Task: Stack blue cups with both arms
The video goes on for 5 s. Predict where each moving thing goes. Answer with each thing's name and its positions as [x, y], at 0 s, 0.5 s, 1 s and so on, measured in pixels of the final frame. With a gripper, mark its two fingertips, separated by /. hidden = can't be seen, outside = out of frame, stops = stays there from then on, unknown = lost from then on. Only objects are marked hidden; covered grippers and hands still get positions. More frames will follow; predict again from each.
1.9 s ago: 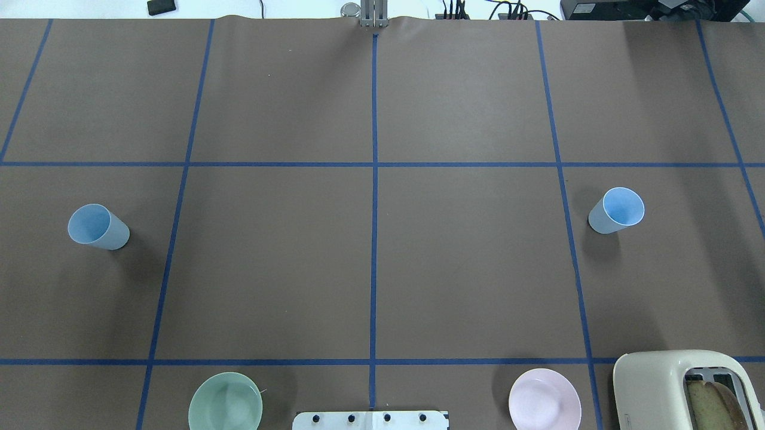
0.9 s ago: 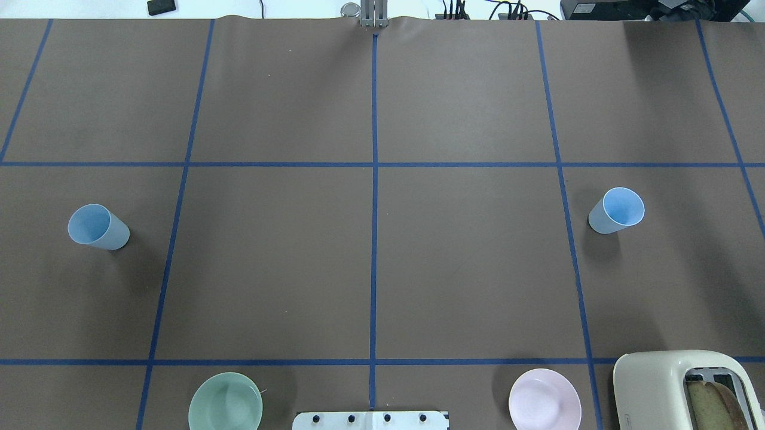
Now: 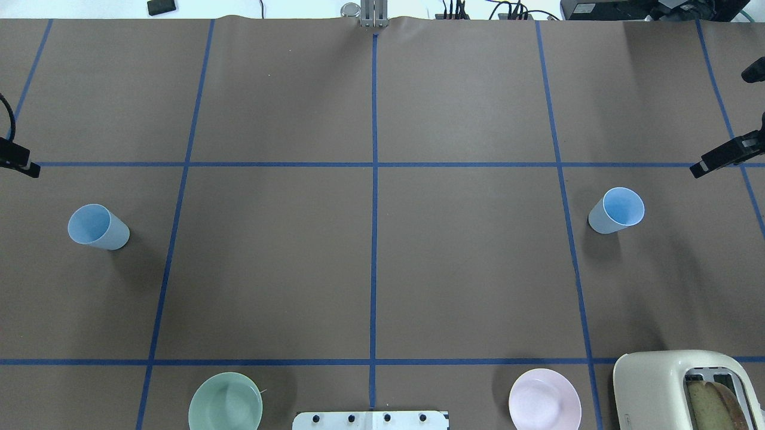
light blue cup: [98, 227] [98, 227] [98, 227] [98, 227] [104, 222] [109, 221] [152, 209] [200, 196] [262, 199] [320, 223] [356, 229]
light blue cup: [617, 210] [617, 210] [617, 210] [617, 210] [617, 210] [617, 210] [617, 210] [617, 210] [611, 209] [599, 189] [568, 158]
robot's left gripper: outside/[35, 173] [25, 198]/[70, 195] [54, 216]/[91, 214] [62, 220]/[91, 218] [78, 220]/[83, 220] [84, 220]/[86, 220] [117, 198]/[118, 197] [172, 192]/[173, 191] [238, 203]/[240, 203] [295, 228]/[296, 227] [333, 235]/[335, 234]
robot's right gripper: [694, 173]/[730, 161] [660, 188]/[697, 176] [651, 194]/[688, 181] [642, 200]/[679, 186] [637, 204]/[674, 190] [633, 208]/[668, 193] [621, 212]/[654, 197] [616, 209]/[640, 198] [625, 204]/[626, 203] [616, 187]/[616, 186] [587, 153]/[588, 153]

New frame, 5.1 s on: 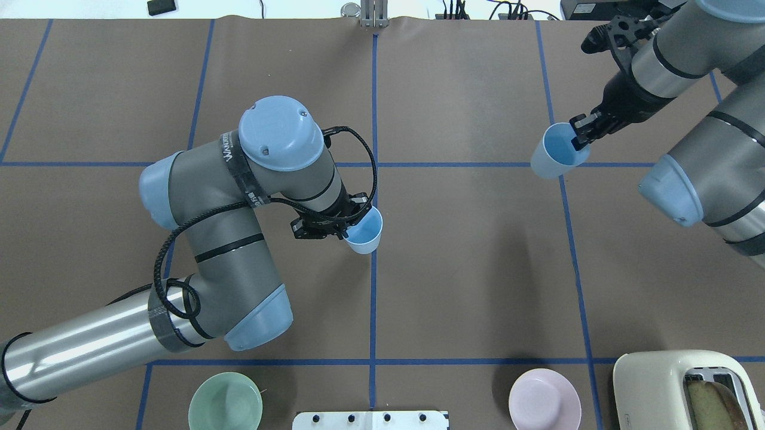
light blue cup: [559, 150] [506, 162] [464, 183] [423, 205] [398, 215] [379, 221] [374, 223] stops
robot's left gripper: [340, 234]/[341, 233] [350, 231]/[351, 231] [350, 233]/[360, 229] [317, 229]/[362, 215] [260, 217]/[310, 211] [253, 216]/[303, 210] [253, 216]/[302, 210] [252, 216]/[302, 209] [227, 201]/[278, 195] [155, 162]/[207, 163] [66, 136]/[115, 145]
robot's right gripper: [577, 147]/[578, 147] [524, 157]/[526, 157] [484, 180]/[485, 180] [443, 204]/[444, 203] [408, 216]/[409, 215] [399, 217]/[400, 217] [394, 217]/[395, 217] [388, 216]/[399, 213] [400, 167]/[443, 160] [508, 121]/[557, 117] [620, 122]/[670, 115]

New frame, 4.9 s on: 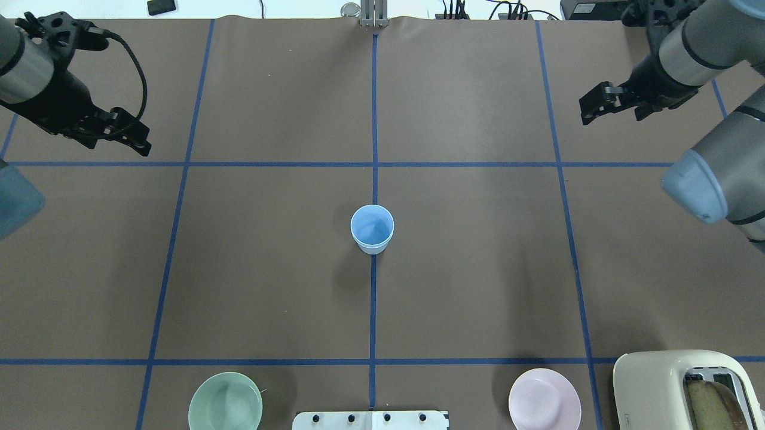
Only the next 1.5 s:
robot's left gripper: [95, 143]/[145, 151] outside/[37, 131] outside outside
robot's right gripper: [586, 120]/[635, 115] [706, 127]/[758, 123] outside outside

